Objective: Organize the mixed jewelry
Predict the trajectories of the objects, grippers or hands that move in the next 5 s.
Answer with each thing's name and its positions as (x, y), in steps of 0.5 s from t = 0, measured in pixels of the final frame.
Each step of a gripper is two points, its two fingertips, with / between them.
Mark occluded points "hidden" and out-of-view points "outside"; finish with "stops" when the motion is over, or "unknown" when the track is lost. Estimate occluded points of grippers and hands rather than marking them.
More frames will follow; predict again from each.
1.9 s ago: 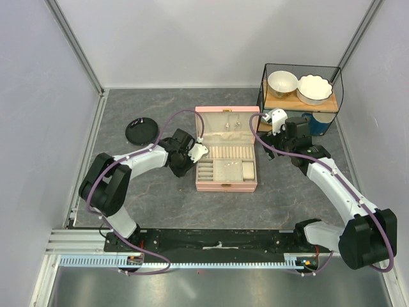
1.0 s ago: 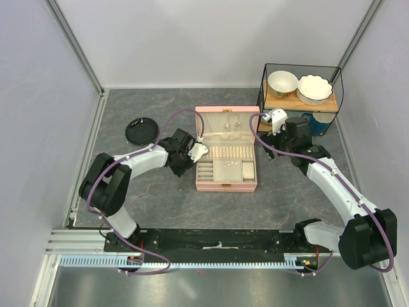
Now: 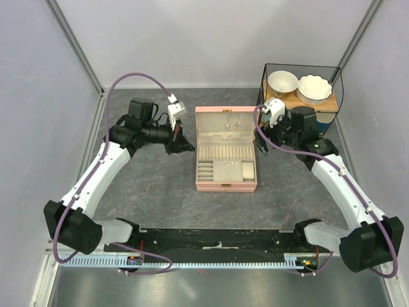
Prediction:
small gold earring: (195, 150) (208, 130) (209, 121) (209, 120) (209, 120) (209, 120) (209, 120) (209, 120) (208, 120) (208, 120) (212, 121)
robot's left gripper: (195, 149)/(195, 149) (206, 128)/(206, 128) (207, 119)/(207, 119) stops
robot's right gripper: (253, 141)/(270, 127) (234, 129)/(248, 112) (216, 131)/(227, 113) (209, 128)/(219, 112) (208, 125)/(215, 114) (207, 124)/(214, 113) (207, 123)/(213, 113) (205, 123)/(210, 116) (207, 121)/(208, 120) (208, 120)/(209, 119) (213, 119)/(213, 118)

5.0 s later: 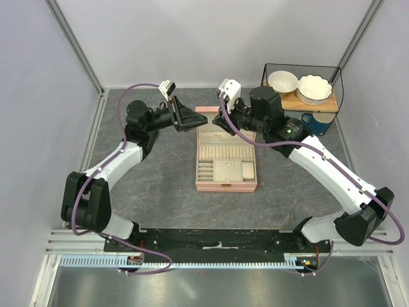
small gold earring: (212, 121) hidden (230, 158) (230, 161) (229, 166) (229, 169) stops
robot's left gripper: (207, 120)/(207, 118) (196, 112)/(197, 111) (189, 124)/(191, 124) (186, 130)/(189, 130) (185, 131)/(187, 132) stops
robot's right gripper: (213, 120)/(214, 119) (225, 141)/(225, 140) (229, 152)/(229, 151) (229, 158)/(230, 157) (228, 164)/(229, 163) (228, 168)/(229, 167) stops

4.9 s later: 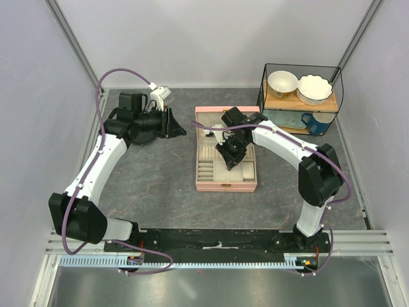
robot's left gripper: (183, 131)/(186, 132) (183, 131)/(185, 132) (182, 132)/(185, 132) (182, 132)/(185, 132) (182, 132)/(185, 133) (182, 132)/(185, 133) (179, 135)/(182, 136) (172, 159)/(175, 162) (183, 181)/(184, 185) (183, 187)/(184, 191) (182, 186)/(183, 190)
robot's right gripper: (229, 168)/(229, 168) (229, 168)/(229, 168) (229, 168)/(229, 168) (229, 169)/(229, 168) (229, 169)/(230, 168) (229, 167)/(233, 163) (228, 163)/(231, 158) (210, 166)/(211, 160) (215, 155)/(217, 149) (223, 156)/(225, 150) (224, 157)/(227, 151)

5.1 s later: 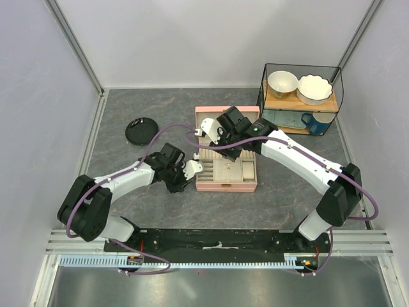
robot's left gripper: (182, 186)/(183, 190) (182, 188)/(183, 191) (183, 189)/(184, 192) (184, 189)/(184, 192) (182, 191)/(183, 194) (181, 190)/(182, 193) (180, 195)/(180, 198) (180, 194)/(181, 197) stops

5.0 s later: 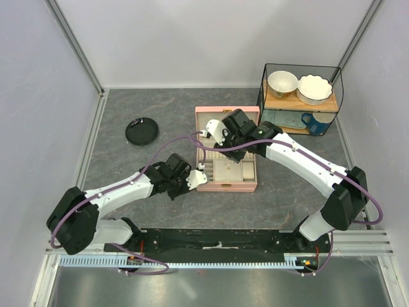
small gold earring: hidden hidden (193, 157) (196, 150) (199, 138) hidden hidden hidden hidden hidden hidden
robot's left gripper: (182, 192)/(182, 192) (184, 186)/(184, 186) (189, 168)/(189, 168) (196, 144)/(196, 144) (198, 137)/(198, 137) (198, 137)/(198, 137) (198, 140)/(198, 140) (198, 140)/(198, 140) (197, 141)/(197, 141) (197, 141)/(197, 141) (193, 140)/(193, 139)
robot's right gripper: (229, 158)/(231, 152) (229, 157)/(232, 152) (230, 143)/(233, 136) (220, 138)/(227, 121) (209, 144)/(214, 128) (201, 146)/(205, 131) (199, 146)/(202, 133) (197, 146)/(199, 136) (197, 144)/(198, 140) (198, 142)/(198, 141) (201, 142)/(201, 141)

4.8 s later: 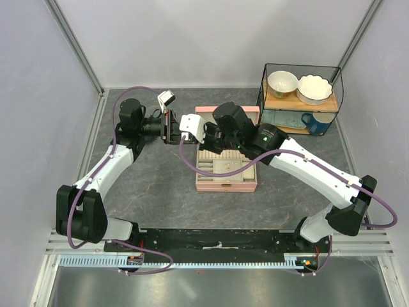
robot's left gripper: (196, 141)/(196, 140) (188, 131)/(189, 131) (180, 136)/(182, 137) (176, 142)/(179, 143) stops
robot's right gripper: (198, 141)/(199, 141) (212, 149)/(213, 148) (229, 158)/(229, 157) (235, 166)/(235, 166) stops

